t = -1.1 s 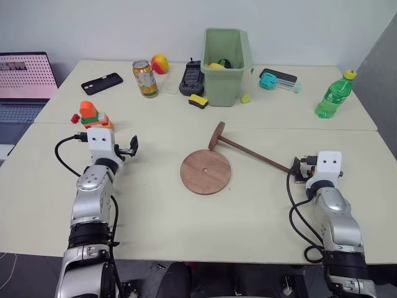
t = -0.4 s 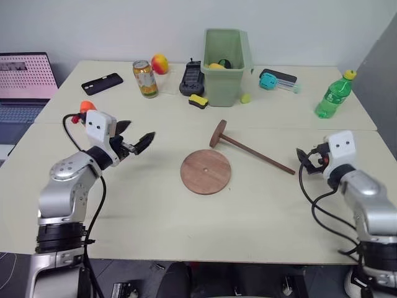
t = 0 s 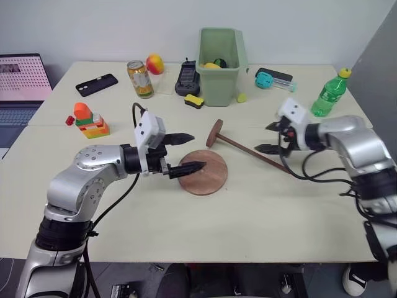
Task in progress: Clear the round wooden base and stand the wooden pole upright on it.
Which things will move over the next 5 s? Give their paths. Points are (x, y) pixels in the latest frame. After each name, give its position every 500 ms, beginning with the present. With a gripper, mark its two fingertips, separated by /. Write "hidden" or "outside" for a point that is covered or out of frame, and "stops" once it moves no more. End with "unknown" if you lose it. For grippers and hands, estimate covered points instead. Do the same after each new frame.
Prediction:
wooden pole with round top: (244, 147) (244, 147) (231, 139) (211, 125) (190, 111) (187, 108) (189, 107) (192, 107) (189, 108) (187, 108) (192, 113)
left gripper: (207, 163)/(195, 138) (211, 170)/(197, 144) (205, 179)/(189, 155) (197, 194)/(178, 172) (189, 209)/(167, 188) (191, 207)/(166, 188) (190, 201)/(165, 183) (189, 197)/(164, 180) (189, 194)/(164, 177) stops
right gripper: (254, 148)/(265, 128) (241, 159)/(249, 140) (228, 153)/(236, 137) (208, 137)/(215, 127) (188, 122)/(194, 117) (184, 118)/(191, 114) (186, 117)/(193, 113) (189, 117)/(195, 113) (186, 118)/(192, 114) (185, 118)/(191, 114) (189, 123)/(196, 119)

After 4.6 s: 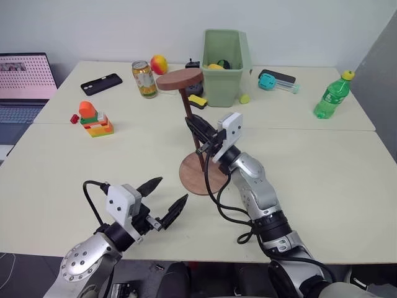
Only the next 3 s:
wooden pole with round top: (187, 108) (193, 115) (200, 121) (202, 127) (204, 129) (206, 128) (209, 126)
right gripper: (185, 117)/(191, 114) (190, 125)/(197, 121) (196, 133)/(203, 128) (198, 139)/(205, 134) (200, 142)/(207, 136) (203, 157)/(214, 147) (213, 181)/(227, 162)

